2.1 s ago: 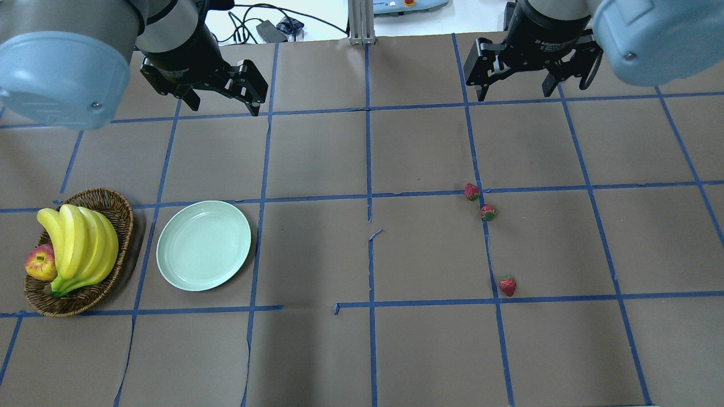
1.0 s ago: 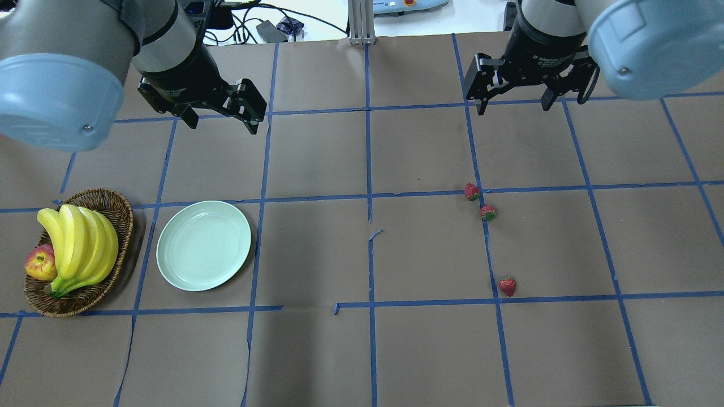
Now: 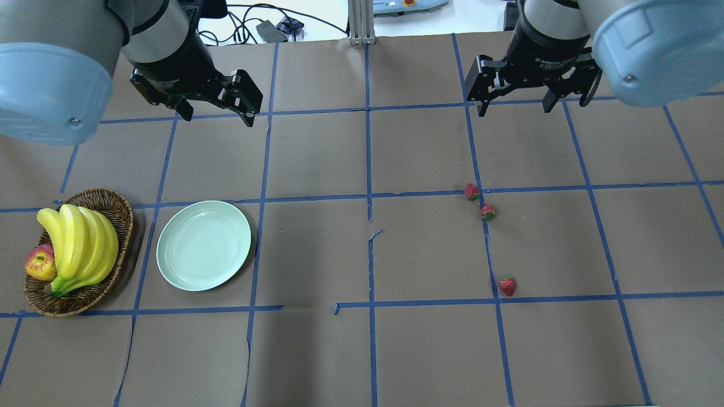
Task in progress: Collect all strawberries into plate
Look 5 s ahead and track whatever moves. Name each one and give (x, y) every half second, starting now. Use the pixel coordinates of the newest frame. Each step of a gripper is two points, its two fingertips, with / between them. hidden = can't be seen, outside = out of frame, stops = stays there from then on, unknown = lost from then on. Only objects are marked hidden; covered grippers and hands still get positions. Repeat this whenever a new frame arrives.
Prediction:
red strawberry: (508, 286) (508, 286) (508, 286) (508, 286) (508, 286) (508, 286) (508, 286) hidden hidden (330, 259) (330, 261)
robot's left gripper: (193, 117)/(250, 121) (193, 119)/(250, 124) (193, 120)/(249, 125) (195, 124)/(251, 129) (196, 125)/(252, 130) (198, 132)/(253, 137) stops
robot's right gripper: (483, 111)/(543, 108) (486, 109)/(547, 105) (476, 136)/(532, 132) (472, 187)/(521, 182) (473, 254)/(518, 247) (483, 287)/(525, 279) (495, 297)/(524, 291) (498, 273)/(511, 270) (417, 249)/(430, 249) (330, 260)/(342, 262) (322, 259)/(354, 261)

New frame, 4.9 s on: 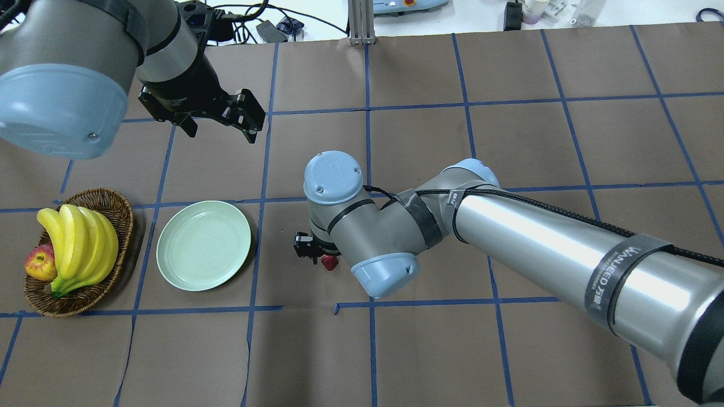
red strawberry: hidden hidden (472, 191) hidden (472, 191) (472, 187) (418, 194) (373, 215) (348, 233) stops
robot's right gripper: (320, 260)/(350, 262) (385, 221)/(427, 219) (444, 198)/(485, 192) (451, 205)/(490, 197) (454, 206)/(489, 198) (464, 193)/(477, 190) (427, 187)/(441, 187) (354, 229)/(367, 230) (338, 230)/(367, 232) (387, 208)/(429, 207) (474, 214)/(516, 208)

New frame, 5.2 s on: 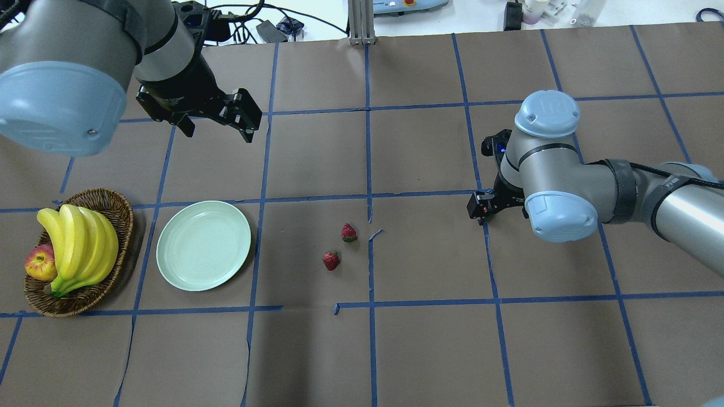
red strawberry with green top: (488, 213) (488, 213) (488, 213) hidden hidden hidden hidden (318, 224) stops
robot's right gripper: (481, 220)/(523, 214) (473, 218)/(513, 213) (475, 220)/(508, 216) (480, 203)/(493, 202) (421, 186)/(434, 187) (323, 217)/(336, 221) (308, 232)/(324, 235) (316, 216)/(357, 221) (438, 182)/(482, 179) (514, 138)/(568, 126) (518, 100)/(580, 95)

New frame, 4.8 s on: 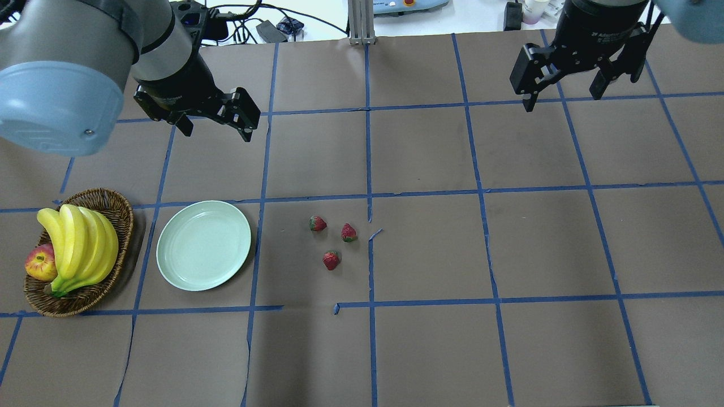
red strawberry with green top: (318, 224) (318, 224) (318, 224) (318, 224) (318, 224) (318, 224) (318, 224) (298, 217) (270, 207) (222, 234) (215, 265)
robot's left gripper: (193, 132)/(248, 136) (192, 130)/(247, 135) (199, 137)/(253, 141) (220, 152)/(271, 154) (276, 198)/(316, 196) (296, 220)/(330, 218) (303, 223)/(331, 221) (310, 223)/(324, 223) (274, 205)/(289, 206) (208, 234)/(223, 236) (195, 244)/(227, 248)
robot's right gripper: (528, 106)/(590, 96) (496, 103)/(557, 103) (502, 113)/(562, 111) (504, 112)/(565, 109) (503, 115)/(563, 112) stops

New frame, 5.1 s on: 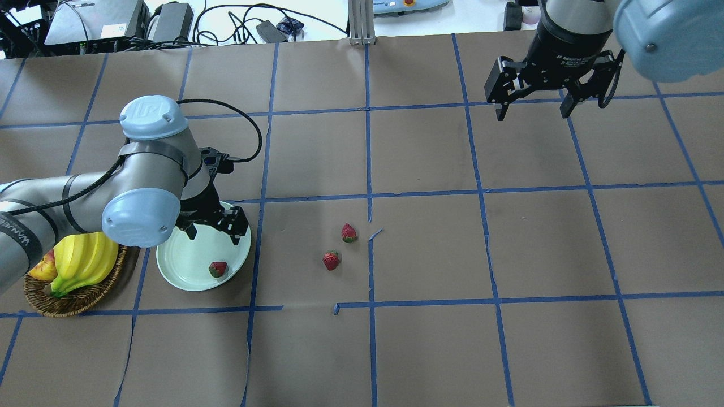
red strawberry: (330, 261) (330, 261) (330, 261) (330, 261) (315, 247) (279, 232) (234, 245) (190, 258) (182, 259) (178, 257) (176, 256)
red strawberry: (348, 233) (348, 233) (348, 233) (348, 233) (348, 233) (348, 233) (348, 233) (348, 233) (348, 233) (348, 233) (329, 227)
robot's left gripper: (198, 239)/(234, 243) (269, 227)/(310, 227) (304, 254)/(339, 255) (315, 259)/(345, 260) (322, 254)/(336, 255) (258, 218)/(273, 220) (202, 240)/(218, 244) (234, 224)/(276, 226) (314, 221)/(353, 214) (334, 234)/(367, 229) (339, 235)/(359, 233)

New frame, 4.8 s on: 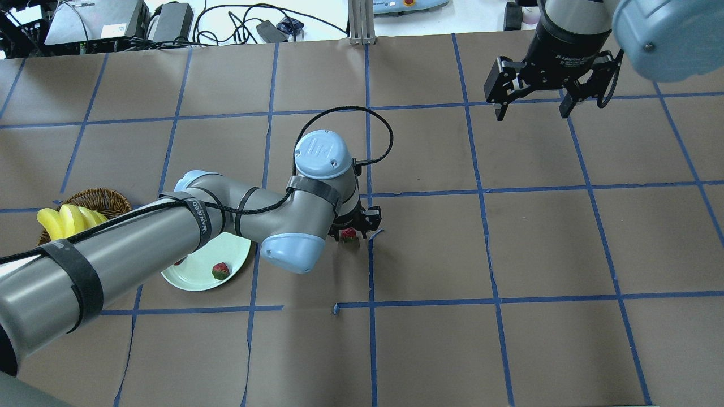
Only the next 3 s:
red strawberry: (348, 233) (301, 219) (255, 206) (202, 231) (231, 240) stops
robot's left gripper: (339, 237)/(363, 233) (335, 228)/(349, 227) (260, 204)/(274, 206) (200, 231)/(214, 234) (182, 192)/(224, 198) (188, 134)/(241, 137) (175, 105)/(232, 109)

